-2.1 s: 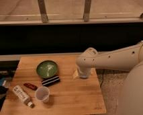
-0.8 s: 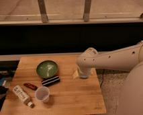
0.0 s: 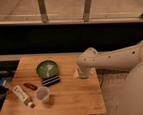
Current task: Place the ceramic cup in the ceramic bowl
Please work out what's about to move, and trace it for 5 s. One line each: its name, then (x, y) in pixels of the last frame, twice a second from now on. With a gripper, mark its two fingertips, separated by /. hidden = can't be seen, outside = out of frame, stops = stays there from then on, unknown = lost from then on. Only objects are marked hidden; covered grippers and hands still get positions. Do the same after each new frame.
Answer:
robot's right gripper: (75, 78)/(90, 74) (72, 78)/(85, 73) (59, 86)/(73, 75) (53, 91)/(67, 77) (48, 91)/(61, 77) (46, 92)/(58, 79) (40, 96)/(53, 83) (38, 97)/(50, 84) (39, 97)/(51, 84) (44, 95)/(49, 89) (46, 92)/(47, 91)

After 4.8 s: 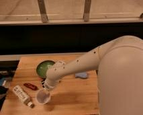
translucent white cup: (43, 97) (44, 95) (46, 89) (48, 76) (42, 69) (39, 67) (39, 67) (42, 65) (45, 66) (46, 67) (48, 67)
robot's right gripper: (46, 93)/(48, 91) (47, 91)/(48, 90) (50, 86)/(51, 85) (52, 73)/(53, 72) (43, 66)/(44, 65) (41, 64)/(41, 64) (42, 64)/(42, 63) (44, 62)/(44, 61) (47, 63)/(48, 63) (49, 64)/(50, 63) (47, 67)/(53, 62)

